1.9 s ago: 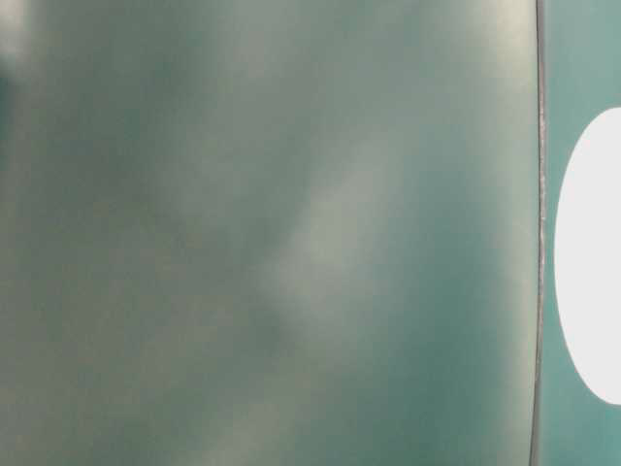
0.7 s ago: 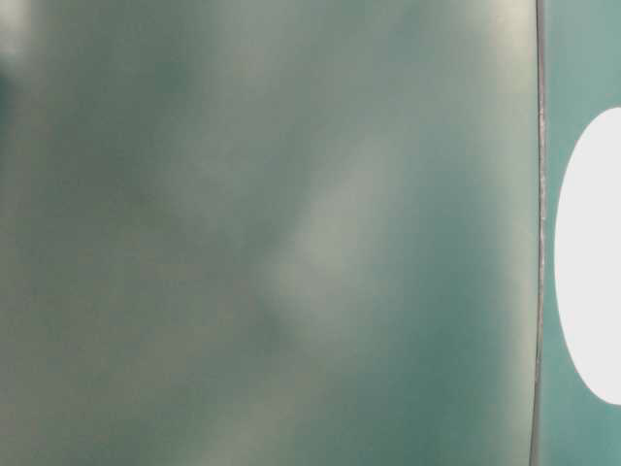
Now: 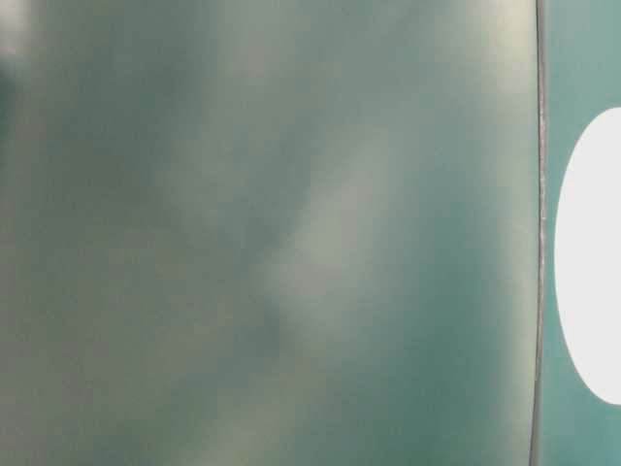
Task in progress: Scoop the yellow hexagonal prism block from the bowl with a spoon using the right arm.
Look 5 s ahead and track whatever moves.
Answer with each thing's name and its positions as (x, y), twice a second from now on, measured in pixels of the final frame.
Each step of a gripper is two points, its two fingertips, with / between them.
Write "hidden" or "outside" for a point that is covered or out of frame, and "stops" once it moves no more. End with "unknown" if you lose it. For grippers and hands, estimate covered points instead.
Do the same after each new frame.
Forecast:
red plastic spoon: hidden hidden hidden hidden hidden hidden hidden hidden hidden (597, 27) (521, 66)
robot's right gripper: outside outside outside outside outside outside outside outside outside outside outside/(463, 26)

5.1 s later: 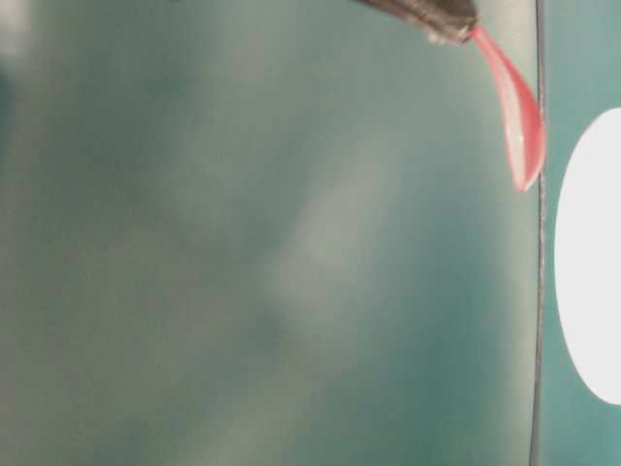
red plastic spoon: (505, 75) (500, 105) (546, 126) (594, 147) (616, 150) (619, 172) (618, 203) (610, 237) (597, 264) (577, 276) (546, 288)
yellow hexagonal prism block: hidden hidden hidden hidden hidden hidden hidden hidden hidden (610, 376) (577, 367)
robot's right gripper: (459, 11)/(451, 36) (441, 64)/(435, 82) (487, 112)/(478, 125) (554, 115)/(536, 128) (591, 126)/(568, 137) (607, 162)/(581, 168) (591, 200)/(567, 202) (571, 232)/(550, 229) (553, 252)/(534, 246) (516, 265)/(502, 258) (497, 275)/(485, 266)

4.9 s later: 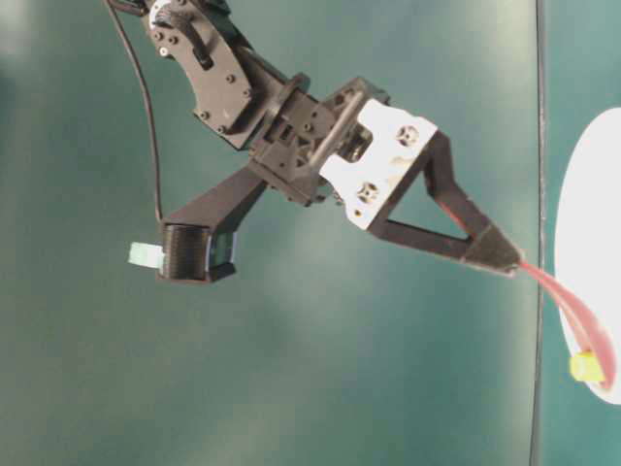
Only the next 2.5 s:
red plastic spoon: (554, 288) (482, 282) (370, 247) (332, 222) (294, 198) (272, 184)
yellow hexagonal prism block: (587, 367) (505, 363) (374, 319) (333, 293) (292, 267) (269, 251)
robot's right gripper: (503, 273)/(490, 265) (437, 262)/(431, 255) (338, 216)/(339, 214) (248, 138)/(260, 145) (234, 135)/(248, 143) (223, 132)/(238, 140)

